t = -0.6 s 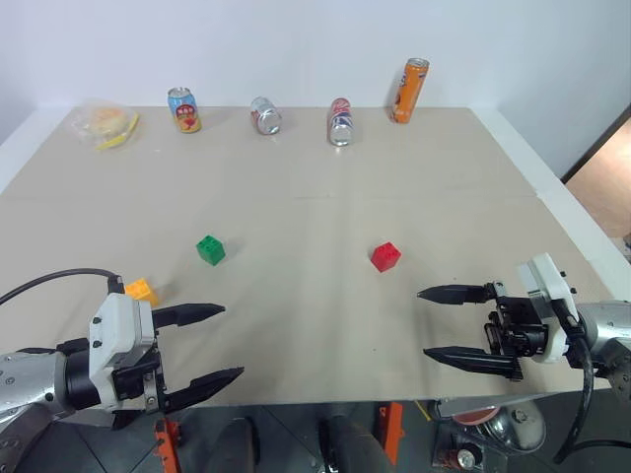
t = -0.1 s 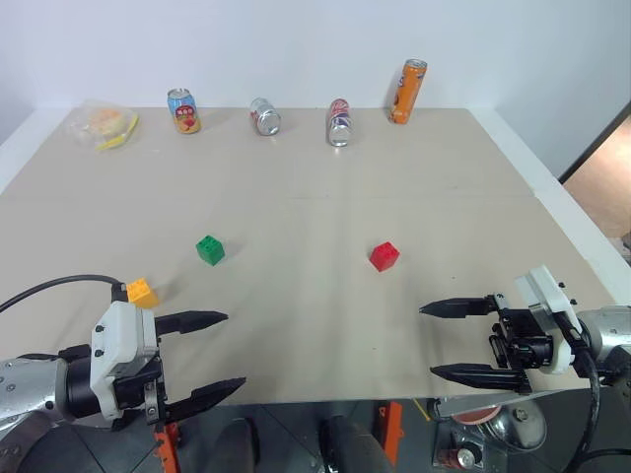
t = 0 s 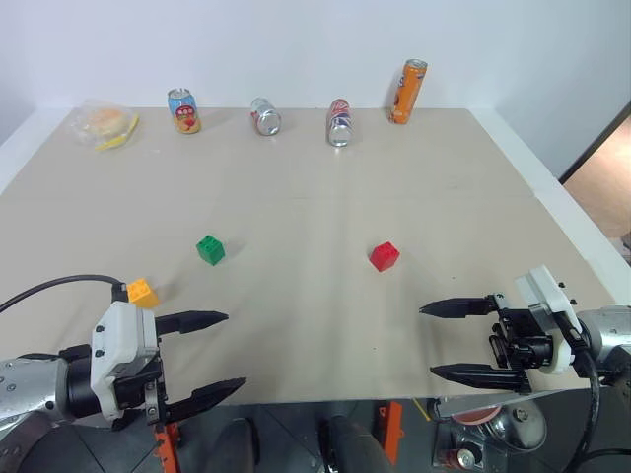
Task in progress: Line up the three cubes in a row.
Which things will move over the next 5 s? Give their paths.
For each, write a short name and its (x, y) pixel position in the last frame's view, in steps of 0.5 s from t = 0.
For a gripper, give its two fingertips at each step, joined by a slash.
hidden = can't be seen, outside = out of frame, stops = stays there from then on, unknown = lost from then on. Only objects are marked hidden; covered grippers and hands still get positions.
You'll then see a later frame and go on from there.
red cube block: (385, 256) (385, 256) (385, 256) (387, 252) (377, 258) (353, 306) (351, 305) (349, 306) stops
left gripper: (229, 316)/(246, 378) (248, 276)/(272, 326) (268, 236)/(298, 273) (281, 222)/(312, 259) (277, 245)/(303, 287) (261, 279)/(279, 325) (255, 275)/(275, 319) (225, 251)/(251, 285) (195, 227)/(228, 250) (199, 229)/(229, 247) (208, 237)/(232, 251)
right gripper: (419, 310)/(430, 370) (411, 278)/(402, 314) (404, 246)/(373, 259) (394, 242)/(370, 250) (376, 247)/(358, 262) (338, 298)/(341, 322) (332, 290)/(336, 315) (318, 258)/(319, 292) (304, 226)/(302, 270) (300, 215)/(294, 261) (303, 213)/(295, 259)

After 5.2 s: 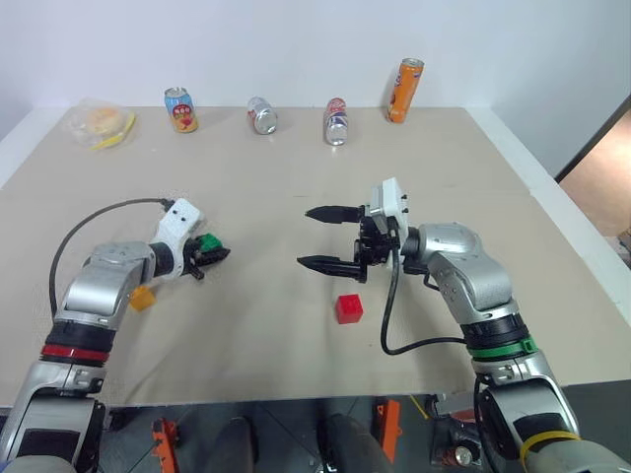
green cube block: (210, 247) (258, 289) (281, 306) (288, 308) stops
yellow cube block: (140, 293) hidden (140, 293) (140, 293) (140, 293) (140, 293) (137, 293) (135, 290) (179, 298) (233, 312) (237, 317)
left gripper: (211, 237)/(231, 250) (273, 283)/(278, 303) (298, 301)/(300, 323) (305, 304)/(307, 325) (245, 288)/(255, 314) (168, 268)/(190, 299) (130, 268)/(150, 300) (128, 274)/(147, 301) (177, 286)/(192, 310) (234, 302)/(241, 328) (241, 305)/(243, 334)
right gripper: (305, 214)/(297, 259) (336, 241)/(332, 290) (343, 245)/(340, 294) (344, 244)/(340, 292) (329, 237)/(328, 288) (310, 230)/(314, 283) (299, 228)/(306, 283) (300, 232)/(307, 287) (310, 239)/(316, 294) (322, 246)/(327, 299) (329, 245)/(331, 298)

